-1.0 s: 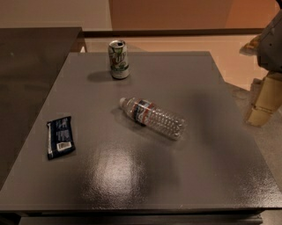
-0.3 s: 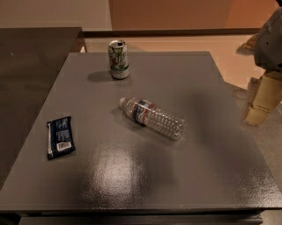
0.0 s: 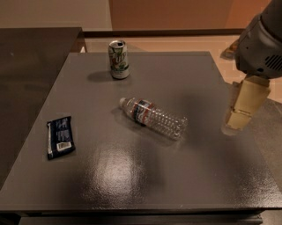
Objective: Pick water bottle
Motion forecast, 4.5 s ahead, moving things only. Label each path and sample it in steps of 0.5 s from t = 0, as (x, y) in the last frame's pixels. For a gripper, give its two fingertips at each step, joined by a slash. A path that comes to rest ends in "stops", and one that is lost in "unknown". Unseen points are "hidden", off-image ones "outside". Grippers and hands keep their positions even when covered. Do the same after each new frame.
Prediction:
clear plastic water bottle: (154, 118) (154, 118) (154, 118) (154, 118) (154, 118) (154, 116) (154, 112) (154, 98) (154, 79) (152, 66)
robot gripper: (229, 132)/(223, 56) (192, 139)/(196, 70) (164, 143)/(174, 82) (152, 144)/(163, 89) (147, 147)/(158, 94) (150, 138)/(158, 102) (154, 126)/(158, 107) (155, 111)/(159, 92) (156, 91)/(160, 74) (157, 79)/(161, 62)

